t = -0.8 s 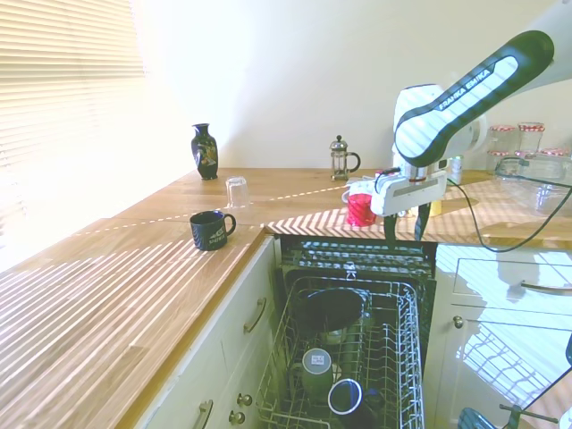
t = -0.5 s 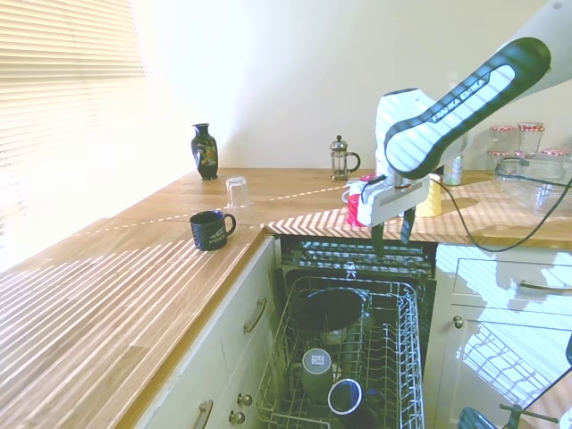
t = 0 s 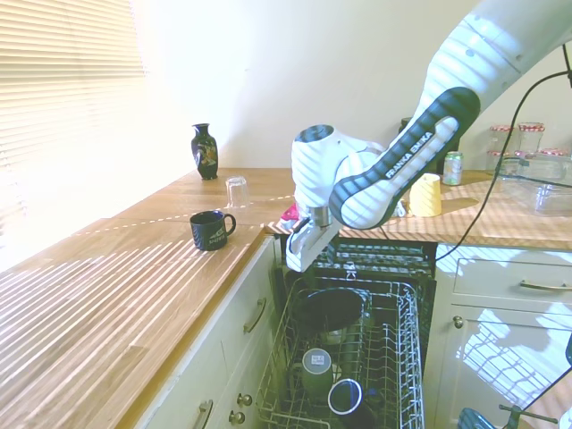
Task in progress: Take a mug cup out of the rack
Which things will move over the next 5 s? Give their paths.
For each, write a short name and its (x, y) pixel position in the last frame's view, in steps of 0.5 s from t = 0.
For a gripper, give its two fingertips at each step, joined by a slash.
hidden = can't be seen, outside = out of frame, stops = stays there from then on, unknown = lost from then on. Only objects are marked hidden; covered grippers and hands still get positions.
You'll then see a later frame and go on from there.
gray-green mug: (316, 372) (316, 372) (316, 372) (316, 372) (316, 372) (317, 372) (317, 373) (319, 374) (321, 374) (321, 368) (325, 347)
gripper: (335, 261)/(317, 282) (302, 300)/(290, 326) (306, 333)/(300, 361) (303, 353)/(299, 383) (301, 352)/(299, 382) (304, 357)/(303, 386) (306, 357)/(305, 385) (306, 362)/(305, 379) (306, 370)/(306, 373) (306, 367)/(306, 368) (307, 338)/(307, 339)

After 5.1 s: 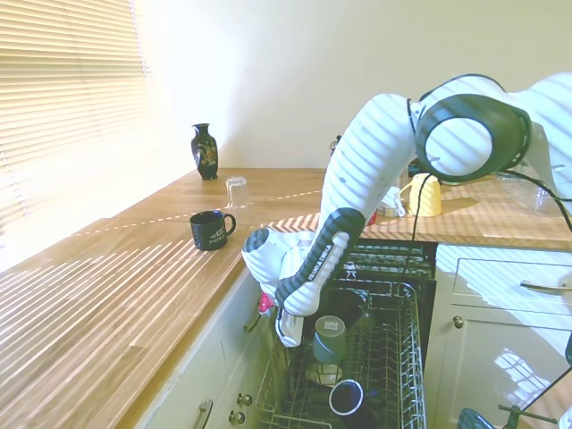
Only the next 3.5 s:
gray-green mug: (327, 340) (341, 289) (341, 231) (331, 209) (328, 199) (334, 208) stops
gripper: (310, 331)/(310, 331) (322, 278)/(322, 279) (324, 220)/(324, 221) (312, 191)/(312, 192) (314, 193)/(313, 194) (320, 202)/(320, 202) (320, 202)/(320, 202) (318, 194)/(316, 198)

